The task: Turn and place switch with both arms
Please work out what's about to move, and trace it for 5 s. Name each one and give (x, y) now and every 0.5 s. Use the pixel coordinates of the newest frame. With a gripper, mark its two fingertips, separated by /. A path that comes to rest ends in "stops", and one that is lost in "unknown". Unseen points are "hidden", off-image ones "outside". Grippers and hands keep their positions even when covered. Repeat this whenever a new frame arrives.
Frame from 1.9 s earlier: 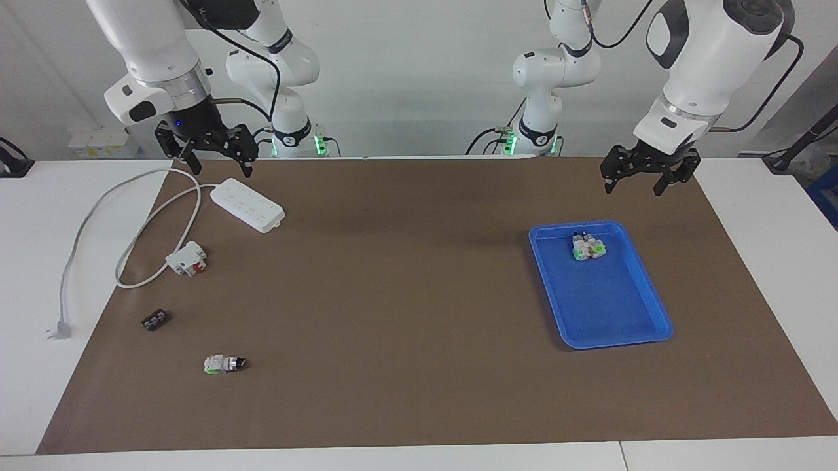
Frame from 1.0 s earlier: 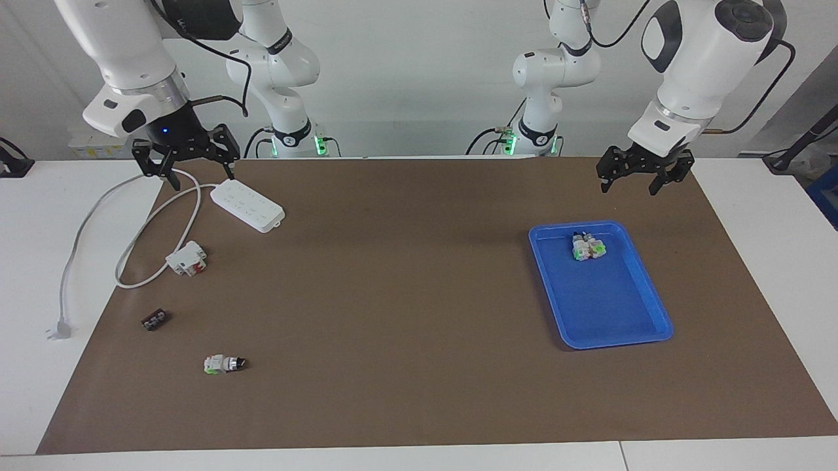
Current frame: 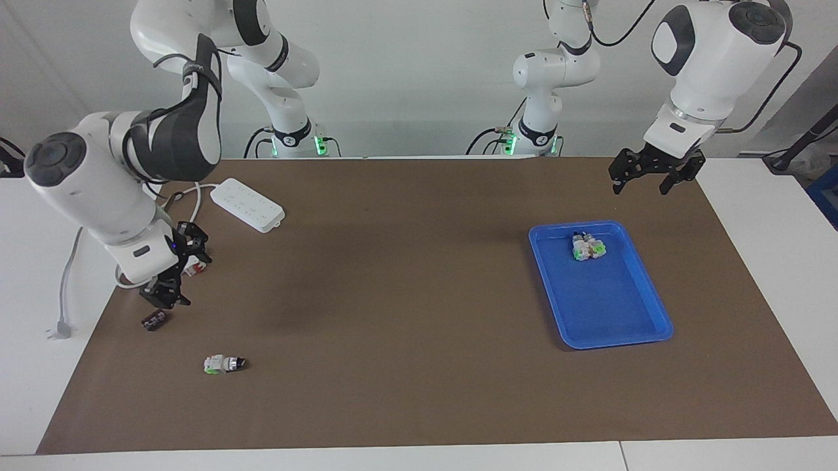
white and green rotary switch with black knob: (224, 364) (224, 364) (224, 364) (224, 364) (224, 364) (224, 362) (249, 327) (300, 270) (356, 228) (407, 197) (439, 181)
robot's left gripper: (618, 191)/(662, 191) (618, 191)/(662, 191) (618, 191)/(662, 191) (618, 191)/(662, 191) (618, 191)/(662, 191) (618, 191)/(662, 191) (618, 191)/(662, 191) (618, 191)/(662, 191) (609, 188)/(654, 189) (555, 192)/(597, 201) (506, 185)/(538, 203)
robot's right gripper: (185, 298)/(205, 260) (195, 351)/(205, 309) (203, 375)/(209, 336) (208, 381)/(213, 343) (217, 384)/(221, 347) (220, 375)/(222, 358) (243, 350)/(244, 336) (289, 279)/(288, 266) (354, 245)/(351, 231) (402, 208)/(398, 196) (439, 200)/(436, 188)

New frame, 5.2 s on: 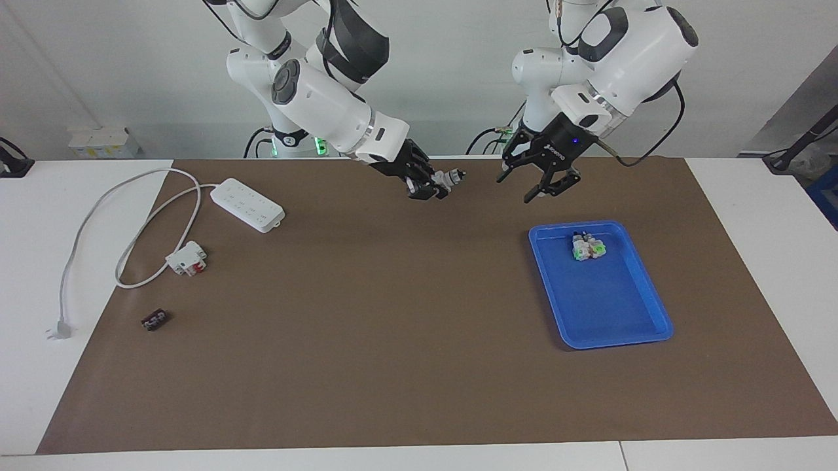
robot's left gripper: (500, 181)/(528, 200) (476, 172)/(493, 189) (460, 165)/(475, 182) (455, 164)/(469, 180) stops

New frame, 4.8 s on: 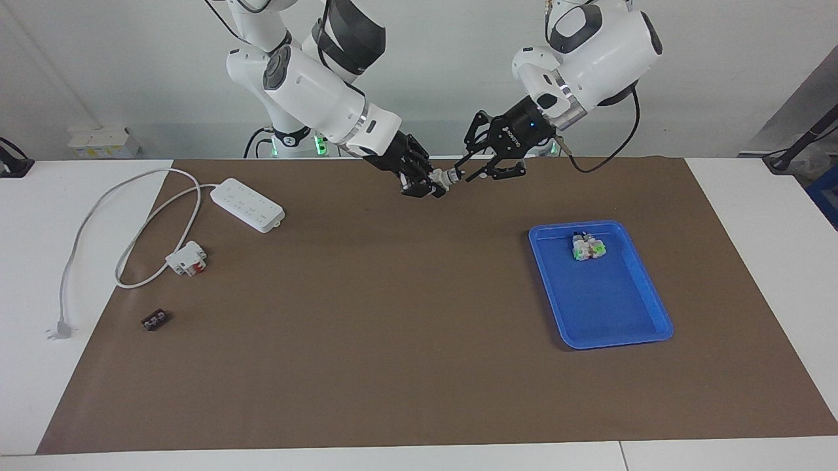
robot's left gripper: (455, 165)/(465, 178) (455, 167)/(463, 177) (457, 169)/(460, 174) (457, 169)/(460, 173) (457, 169)/(460, 173) (455, 169)/(459, 172) (455, 170)/(458, 172) (453, 169)/(455, 170) (452, 170)/(454, 170) stops

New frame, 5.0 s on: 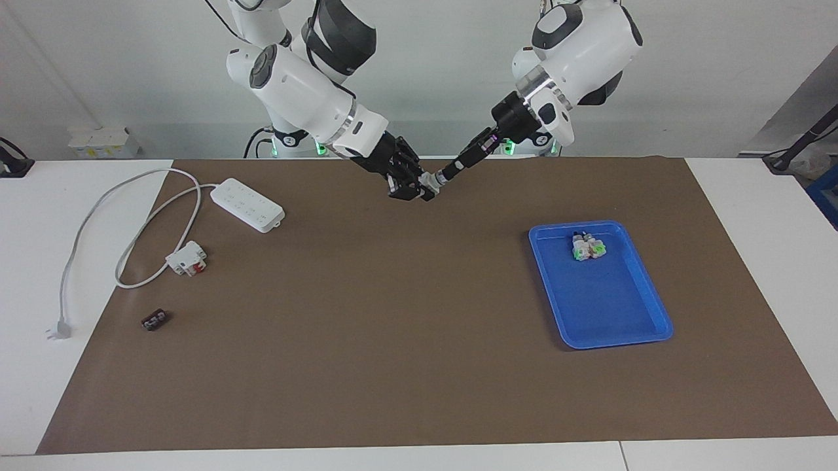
white and green rotary switch with black knob: (432, 179) (432, 178) (432, 179) (450, 202) (499, 220) (561, 235) (609, 250) (639, 261) (638, 265) (626, 280) (615, 290)
robot's left gripper: (447, 174)/(449, 172) (443, 173)/(444, 171) (442, 173)/(444, 172) (460, 190)/(463, 189) (525, 214)/(528, 214) (580, 223)/(583, 223) (613, 253)/(617, 253) (647, 250)/(651, 250) (647, 255)/(651, 255) (645, 257)/(653, 257) (640, 250)/(668, 252)
robot's right gripper: (431, 197)/(431, 185) (437, 198)/(435, 175) (437, 199)/(434, 166) (418, 208)/(417, 174) (362, 226)/(370, 191) (296, 239)/(329, 209) (234, 233)/(281, 219) (196, 199)/(241, 200) (190, 179)/(236, 183) (203, 178)/(249, 182) (204, 178)/(250, 182)

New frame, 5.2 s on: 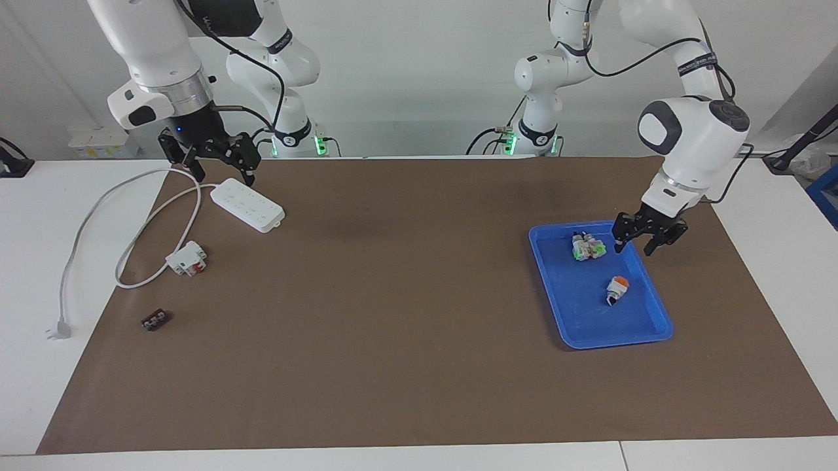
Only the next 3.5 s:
robot's left gripper: (622, 251)/(650, 254) (606, 225)/(637, 227) (599, 179)/(643, 181) (608, 182)/(654, 182) (615, 185)/(661, 185) (627, 189)/(672, 188) (628, 191)/(673, 189) (616, 185)/(662, 185)

